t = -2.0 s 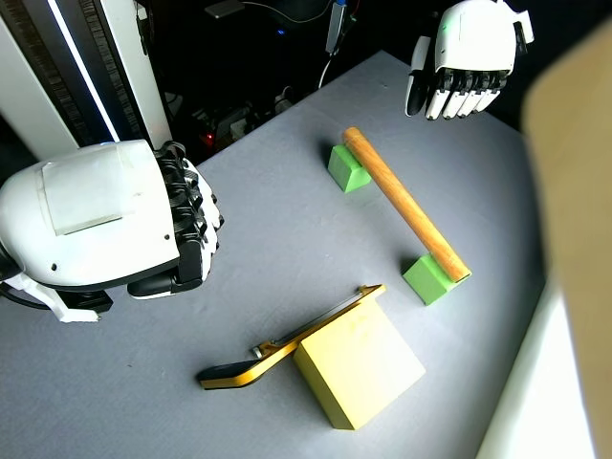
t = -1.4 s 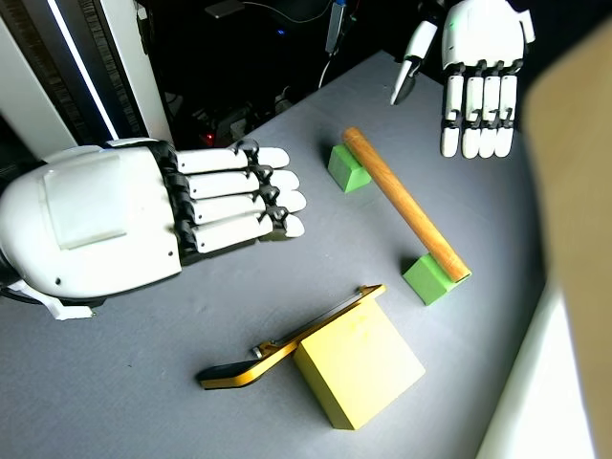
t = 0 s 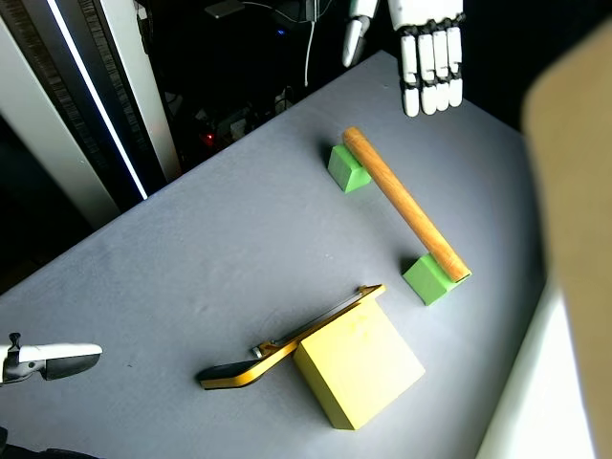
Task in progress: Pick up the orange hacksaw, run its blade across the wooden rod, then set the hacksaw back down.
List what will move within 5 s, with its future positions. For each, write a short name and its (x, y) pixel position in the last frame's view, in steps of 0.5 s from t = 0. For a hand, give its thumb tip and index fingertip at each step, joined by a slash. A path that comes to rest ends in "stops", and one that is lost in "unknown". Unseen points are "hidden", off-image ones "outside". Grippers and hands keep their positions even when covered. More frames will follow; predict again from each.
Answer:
orange hacksaw with black handle: (286, 341) (286, 341) (286, 341) (286, 341) (286, 341) (286, 341) (286, 341) (286, 341) (277, 324) (271, 317) (266, 310)
left white robot hand: (100, 351)/(143, 457) (149, 353)/(201, 457) (161, 343)/(234, 432) (181, 328)/(272, 399) (196, 334)/(285, 396) (226, 325)/(312, 385) (237, 325)/(320, 386) (241, 324)/(323, 386) (244, 330)/(282, 343) (248, 335)/(266, 335) (248, 314)/(269, 314)
right white robot hand: (346, 65)/(411, 116) (309, 58)/(363, 114) (298, 70)/(345, 125) (297, 88)/(339, 140) (301, 90)/(342, 146) (309, 90)/(352, 145) (302, 91)/(343, 147) stops

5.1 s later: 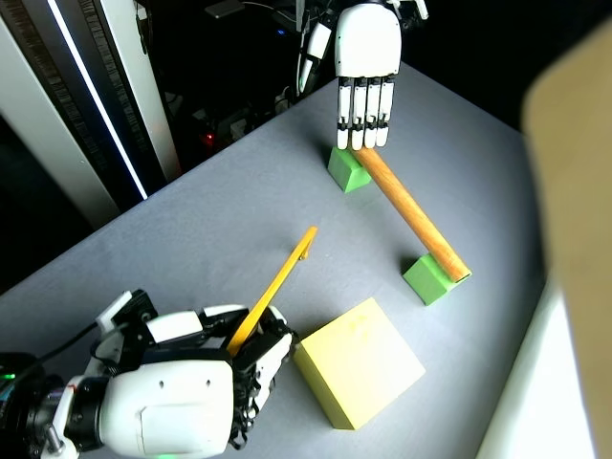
orange hacksaw with black handle: (265, 309) (272, 309) (291, 291) (333, 251) (367, 228) (377, 215) (380, 214) (382, 208) (389, 192) (396, 174) (381, 184)
left white robot hand: (248, 309)/(270, 309) (250, 305)/(275, 309) (258, 287)/(284, 296) (297, 247)/(322, 255) (336, 223)/(361, 229) (349, 207)/(374, 212) (353, 204)/(376, 210) (354, 199)/(377, 204) (363, 184)/(384, 188) (374, 166)/(395, 170) (352, 186)/(372, 190)

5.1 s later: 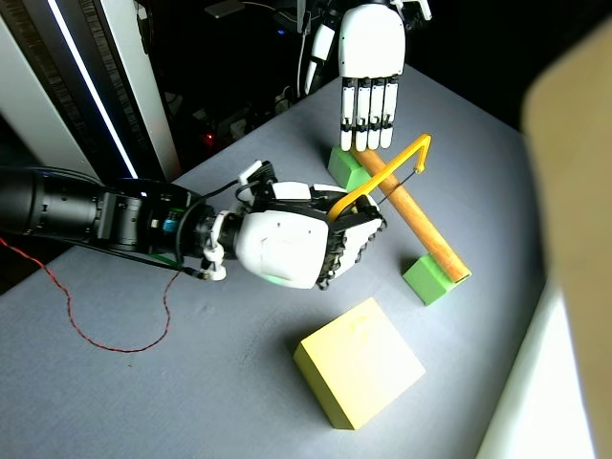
orange hacksaw with black handle: (377, 187) (365, 205) (350, 225) (313, 251) (265, 264) (258, 262) (250, 260) (257, 248) (267, 233) stops
left white robot hand: (346, 191)/(365, 196) (334, 204)/(354, 210) (318, 218)/(338, 226) (277, 238)/(295, 250) (231, 253)/(245, 267) (219, 253)/(232, 266) (207, 253)/(220, 266) (207, 239)/(229, 287) (210, 220)/(245, 313) (234, 134)/(324, 209) (231, 130)/(295, 121)
right white robot hand: (307, 94)/(346, 150) (307, 94)/(347, 150) (307, 94)/(347, 150) (307, 94)/(346, 150) (307, 94)/(346, 150) (306, 94)/(346, 151) (305, 94)/(345, 151) (304, 94)/(344, 151) (303, 95)/(343, 151) (300, 94)/(339, 150) (320, 94)/(338, 137)

